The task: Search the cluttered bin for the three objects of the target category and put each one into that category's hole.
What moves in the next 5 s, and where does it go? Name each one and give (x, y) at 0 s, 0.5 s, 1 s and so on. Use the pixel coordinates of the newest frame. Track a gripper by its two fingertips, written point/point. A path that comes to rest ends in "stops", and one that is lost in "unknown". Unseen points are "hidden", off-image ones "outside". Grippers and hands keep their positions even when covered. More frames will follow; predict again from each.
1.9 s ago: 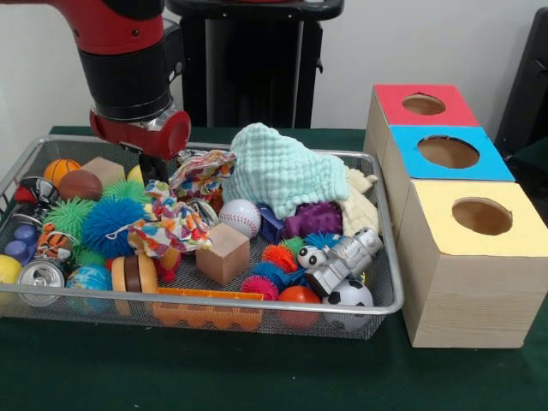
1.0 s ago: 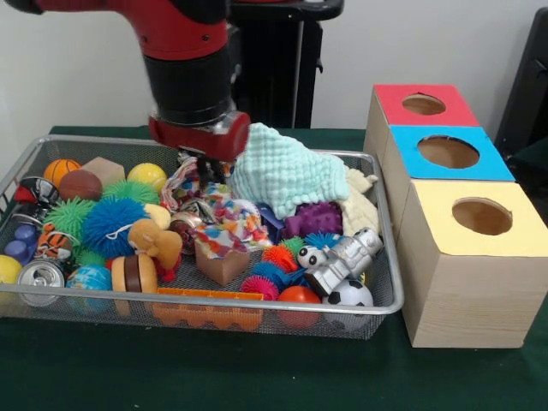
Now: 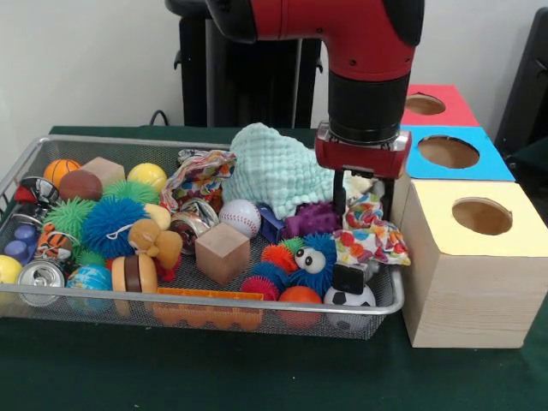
polka-dot cloth: (370, 233) (356, 235) (308, 243) (268, 271) stops
brown plush animal: (156, 242) (156, 242) (156, 242) (156, 243) (155, 246) (171, 259) (170, 268) (168, 271) (169, 273) (168, 271) (167, 266)
gripper: (371, 220)/(339, 214) (339, 224)/(308, 217) (275, 231)/(248, 221) (185, 235)/(165, 223) (174, 251)/(156, 240) (190, 273)/(170, 263) (188, 284)/(167, 274) (184, 291)/(162, 280) (184, 294)/(163, 281) (185, 289)/(164, 277) (185, 278)/(163, 272)

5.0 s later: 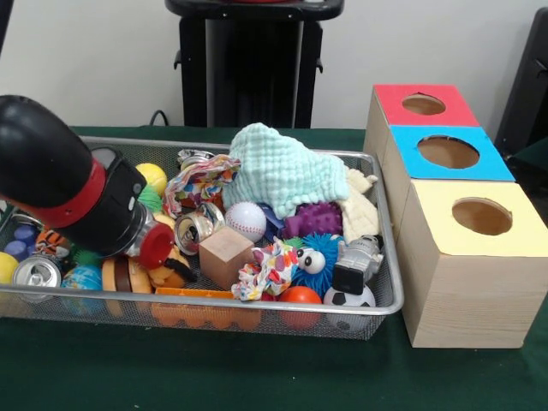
brown plush animal: (167, 266) (164, 263) (157, 256) (139, 243) (132, 234) (148, 235) (148, 235) (148, 235) (155, 234) (154, 235) (162, 241)
toy hamburger: (127, 285) (128, 285) (131, 284) (132, 283) (134, 283) (134, 283) (134, 283) (134, 283) (139, 285) (142, 286) (146, 285)
long orange building brick: (208, 308) (208, 308) (208, 308) (208, 308) (208, 308) (208, 308) (208, 308) (208, 308) (216, 308) (222, 308) (221, 309)
large blue puffer ball: hidden hidden (104, 229) (97, 221) (97, 215) (119, 224) (119, 224) (119, 223) (123, 223) stops
gripper: (185, 278)/(163, 272) (184, 272)/(161, 270) (181, 266)/(157, 265) (151, 243)/(123, 242) (123, 200)/(91, 198) (107, 171)/(73, 168) (102, 196)/(68, 191) (112, 245)/(80, 240) (125, 283)/(96, 278) (118, 285)/(90, 279) (139, 278)/(109, 272)

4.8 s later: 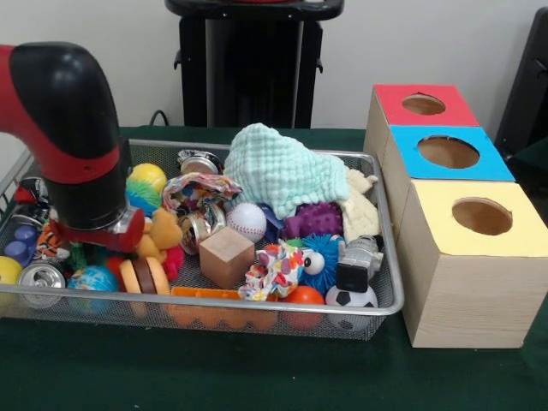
polka-dot cloth: (274, 272) (274, 272) (300, 281) (314, 285) (313, 286) (304, 282) (293, 275) stops
brown plush animal: (157, 235) (169, 250) (193, 261) (204, 265) (204, 265) (187, 261) (157, 250) (168, 253) (158, 242) (169, 245) (188, 253)
toy hamburger: (145, 286) (149, 282) (162, 286) (168, 288) stops
wooden cube: (226, 257) (227, 258) (233, 250) (235, 246) stops
silver toy robot: (359, 263) (359, 263) (358, 249) (363, 241) (365, 241) (362, 241) stops
small soccer ball: (351, 306) (351, 306) (362, 289) (367, 280) stops
long orange building brick: (222, 308) (220, 309) (257, 307) (276, 306) (276, 309) stops
large blue puffer ball: (123, 222) (125, 228) (125, 232) (124, 233) (124, 233) (122, 232) (115, 230) (114, 231) (112, 232) (114, 232) (118, 232)
gripper: (126, 281)/(97, 276) (163, 276)/(133, 270) (261, 295)/(232, 286) (312, 295)/(284, 282) (305, 303)/(278, 289) (283, 297)/(257, 281) (195, 280)/(176, 263) (189, 270)/(170, 254) (176, 250)/(157, 234) (115, 172)/(97, 156) (46, 130)/(31, 114)

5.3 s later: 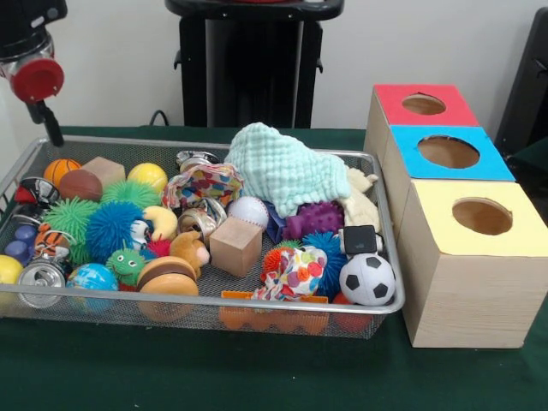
brown plush animal: (188, 253) (188, 253) (188, 253) (188, 253) (188, 253) (188, 253) (190, 254) (197, 256) (206, 259) (208, 259) (212, 259)
toy hamburger: (167, 288) (167, 288) (167, 288) (167, 288) (167, 288) (167, 288) (167, 288) (171, 289) (177, 290) stops
wooden cube: (235, 246) (235, 246) (235, 246) (235, 246) (235, 246) (235, 246) (239, 249) (247, 254) (255, 260) stops
large blue puffer ball: (118, 232) (118, 232) (118, 232) (118, 234) (116, 238) (116, 239) (120, 240) (130, 243) (140, 246) (141, 247) (147, 249)
green puffer ball with eyes: (130, 203) (130, 203) (131, 204) (136, 205) (138, 207) (139, 207) (146, 210) (158, 216) (167, 221) (169, 221) (176, 223)
crumpled multicoloured cloth: (203, 186) (203, 186) (203, 186) (203, 185) (203, 184) (203, 184) (207, 185) (212, 189) (217, 193) (219, 194) (225, 196)
white baseball: (247, 217) (247, 217) (247, 217) (247, 217) (247, 217) (247, 217) (250, 218) (256, 219) (261, 221) stops
crushed silver can: (202, 223) (202, 223) (202, 223) (202, 223) (202, 223) (202, 223) (206, 224) (216, 226) (227, 229) stops
small brown football: (81, 187) (81, 187) (81, 190) (84, 199) (83, 203) (84, 205) (88, 208) (94, 213) (99, 216) stops
crushed red and black can: (34, 200) (34, 200) (34, 200) (31, 194) (30, 192) (29, 192) (35, 191) (45, 193) (55, 195) stops
gripper: (50, 140)/(34, 123) (71, 154)/(54, 138) (95, 188)/(77, 174) (122, 215)/(103, 201) (116, 230)/(96, 216) (117, 231)/(95, 219) (127, 234)/(105, 222) (147, 246)/(126, 233) (156, 252)/(137, 235) (156, 252)/(138, 235) (165, 256)/(149, 238)

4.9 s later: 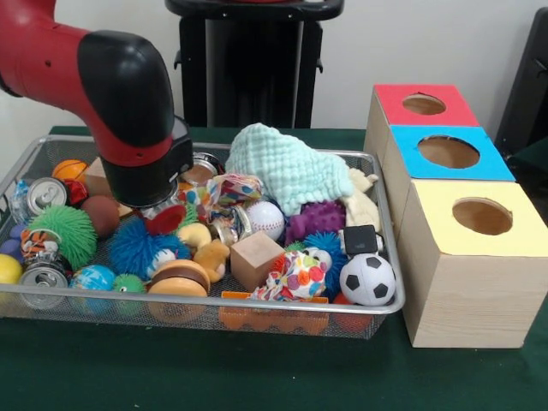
brown plush animal: (211, 259) (223, 259) (235, 259) hidden hidden (241, 257) (237, 254) (229, 250) (219, 247) stops
toy hamburger: (179, 290) (178, 292) (173, 294) (169, 294) (168, 294) (167, 294) (163, 292) (171, 287) (195, 281) stops
wooden cube: (257, 260) (263, 259) (272, 255) (273, 254) (273, 254) (272, 253) (270, 253) (266, 253) (260, 253) stops
large blue puffer ball: (145, 248) (161, 250) (177, 249) (181, 248) (179, 248) (173, 246) (160, 242) (139, 234) (124, 238) stops
green puffer ball with eyes: (173, 223) (181, 225) hidden hidden hidden hidden (206, 253) (195, 244) (176, 229) stops
white baseball: (264, 221) (273, 218) (282, 216) (283, 216) (283, 216) (283, 215) (281, 215) (279, 215) stops
crushed silver can: (230, 228) (240, 224) (248, 221) hidden hidden (249, 218) (245, 217) (242, 216) (237, 217) stops
gripper: (161, 254)/(145, 236) (191, 271)/(177, 251) (223, 302)/(210, 279) (223, 300)/(211, 275) (222, 299)/(210, 275) (210, 300)/(200, 276) (198, 295)/(191, 272) (186, 250)/(180, 230) (178, 183)/(171, 166) (132, 158)/(129, 142) (91, 149)/(87, 133)

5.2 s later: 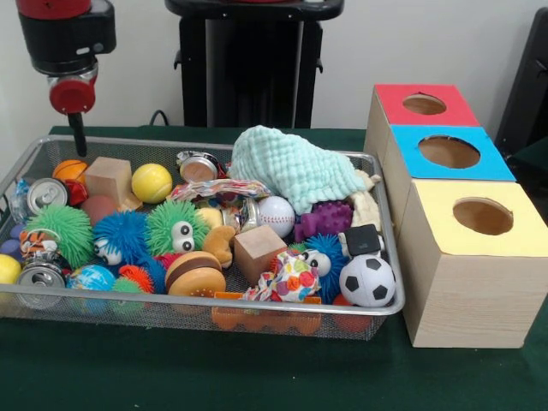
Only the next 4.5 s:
gripper: (79, 148)/(75, 133) (83, 154)/(77, 139) (84, 155)/(76, 140) (67, 157)/(60, 142) (38, 156)/(32, 143) (40, 156)/(31, 144) (40, 158)/(31, 145) (40, 160)/(30, 145) (41, 162)/(30, 147) (40, 164)/(29, 148)

